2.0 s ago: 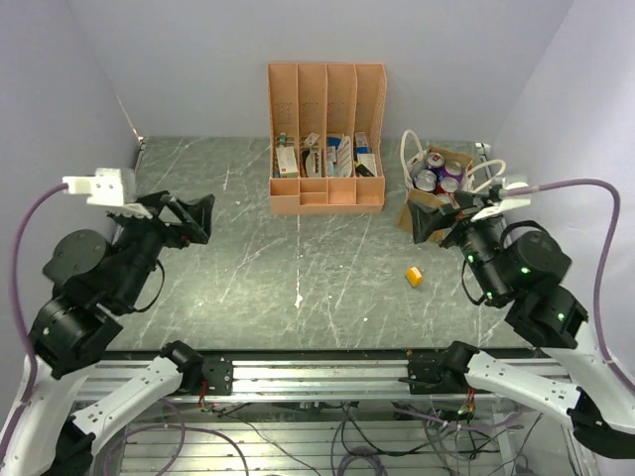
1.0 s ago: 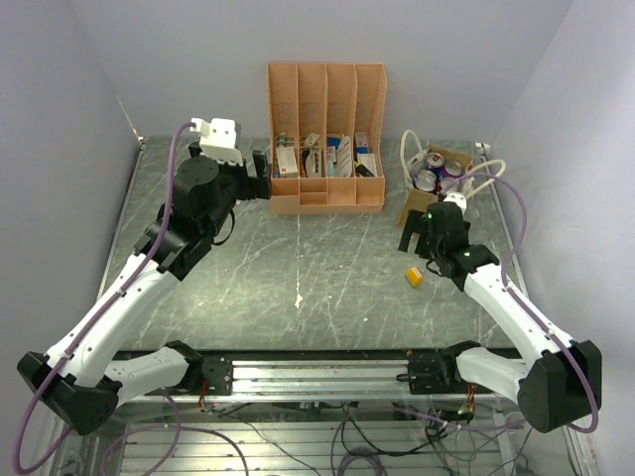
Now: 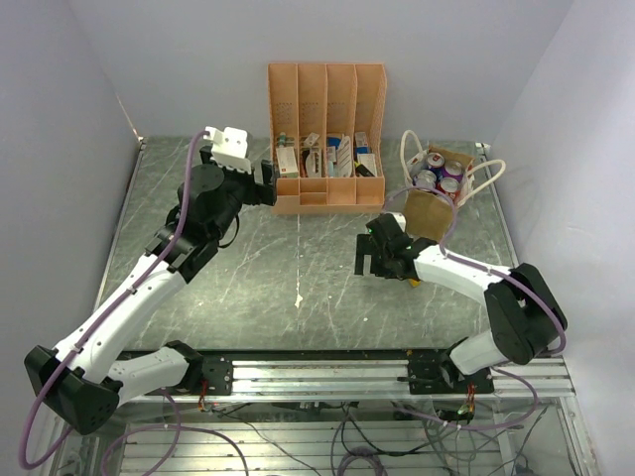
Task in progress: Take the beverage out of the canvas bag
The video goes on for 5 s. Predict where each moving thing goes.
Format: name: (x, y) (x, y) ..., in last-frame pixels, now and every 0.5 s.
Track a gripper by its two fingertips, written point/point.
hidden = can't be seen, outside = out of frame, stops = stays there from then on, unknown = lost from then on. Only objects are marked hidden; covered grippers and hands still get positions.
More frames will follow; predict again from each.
canvas bag with rope handles: (437, 190) (437, 190) (437, 190) (437, 190) (437, 190) (437, 190) (437, 190) (437, 190) (437, 190) (434, 192) (413, 212)
small yellow block: (414, 277) hidden hidden (442, 279) stops
blue and silver Red Bull can: (433, 169) (433, 169) (433, 169) (433, 169) (433, 169) (433, 169) hidden hidden hidden hidden (412, 189)
purple soda can: (451, 174) (451, 174) (451, 174) (451, 174) (451, 174) (451, 174) hidden hidden hidden (451, 177) (428, 196)
robot's right gripper: (359, 268)/(390, 271) (369, 272)/(401, 276) (400, 267)/(430, 280) (397, 246)/(429, 257) (396, 181)/(425, 186) (402, 197)/(432, 198) (411, 186)/(443, 189) (406, 196)/(435, 198) (420, 202)/(425, 202) (417, 207)/(417, 207) (393, 226)/(393, 226)

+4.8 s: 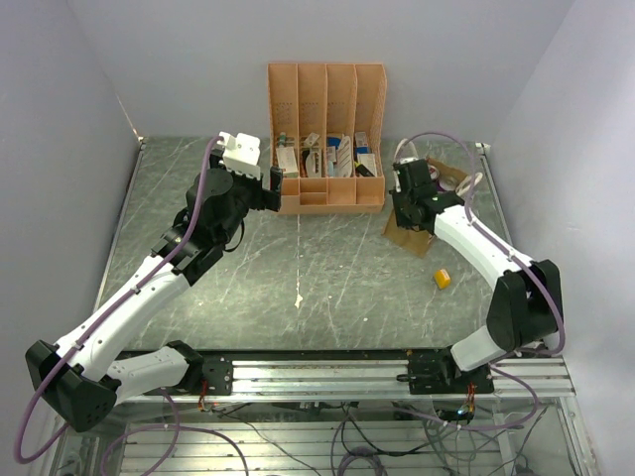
canvas bag with rope handles: (427, 201) (382, 234) (342, 269) (331, 280) stops
black and yellow can: hidden hidden hidden hidden (308, 295) (308, 295) hidden hidden (309, 292) (315, 278) (338, 240)
blue and silver Red Bull can: (428, 179) (378, 208) (339, 242) (328, 253) hidden hidden hidden hidden hidden hidden (327, 253)
purple soda can: (444, 188) (393, 212) (359, 245) (350, 258) hidden (349, 259) (349, 259) (349, 259) hidden hidden (349, 259)
robot's left gripper: (244, 164)/(282, 176) (239, 164)/(278, 175) (205, 163)/(248, 166) stops
robot's right gripper: (402, 219)/(402, 219) (355, 250)/(355, 250) (305, 302)/(305, 302) (300, 314)/(304, 307) (300, 285)/(316, 270) (318, 291)/(337, 273) (302, 299)/(320, 278) (295, 295)/(313, 275) (295, 293)/(308, 278) (309, 263)/(325, 252) (343, 221)/(359, 220)

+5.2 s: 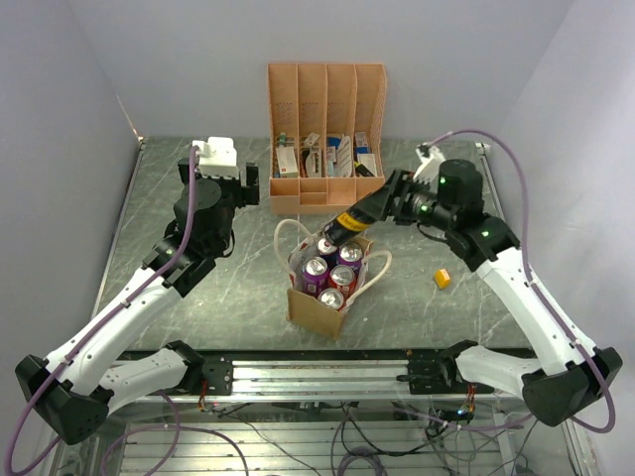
black and yellow can: (349, 223) (402, 206) (406, 235) (404, 244) (402, 242) (404, 243) (408, 245) stops
robot's right gripper: (360, 203)/(374, 205) (413, 188)/(431, 193) (417, 232)/(437, 234) (399, 229)/(419, 228) (399, 226)/(419, 226) (400, 229)/(419, 230) (403, 226)/(427, 228) (402, 219)/(429, 220) (365, 216)/(391, 211) (320, 245)/(344, 235) (313, 245)/(336, 235)

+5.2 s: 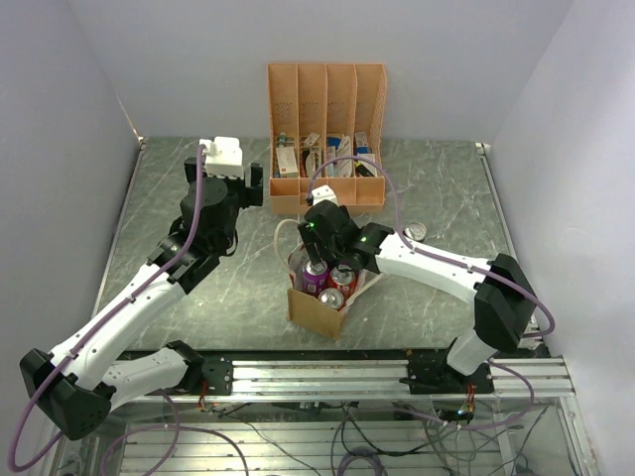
blue and silver Red Bull can: hidden hidden hidden (326, 245) (355, 231) (401, 208) hidden hidden (437, 247) stops
robot's right gripper: (314, 248)/(336, 238) (315, 250)/(335, 241) (316, 250)/(332, 242) (320, 235)/(337, 229) (328, 227)/(346, 222) (387, 193)/(407, 193) (466, 207)/(487, 215) (452, 230)/(469, 237) (438, 233)/(455, 240) (434, 235)/(451, 241) (433, 235)/(450, 241)

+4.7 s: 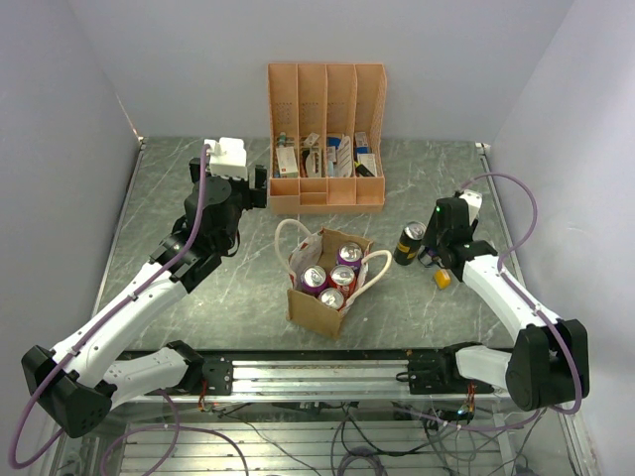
purple soda can: (314, 281) (314, 281) (314, 281) (314, 281) (314, 281) (314, 281) (314, 281) hidden hidden (316, 264) (333, 238)
robot's right gripper: (433, 235)/(450, 241) (433, 236)/(451, 242) (439, 222)/(461, 230) (427, 212)/(454, 218) (358, 225)/(382, 214) (317, 259)/(337, 239) (306, 286)/(324, 261) (305, 289)/(318, 269) (305, 288)/(318, 269) (310, 269)/(325, 251) (335, 234)/(350, 226)

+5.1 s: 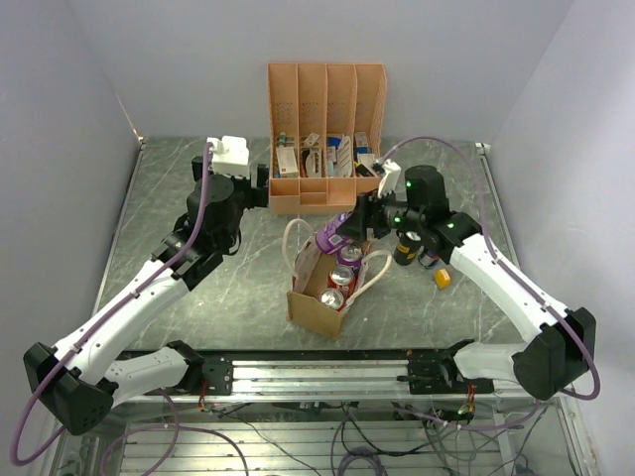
purple soda can: (336, 233) (382, 204) (410, 191) hidden (461, 250) (456, 250) stops
robot's right gripper: (338, 229)/(353, 222) (378, 198)/(391, 197) (444, 188)/(464, 199) (471, 222)/(490, 237) (469, 233)/(481, 252) (460, 235)/(468, 255) (457, 235)/(465, 255) (457, 232)/(466, 257) (462, 220)/(477, 251) (432, 206)/(463, 218) (351, 211)/(379, 200)

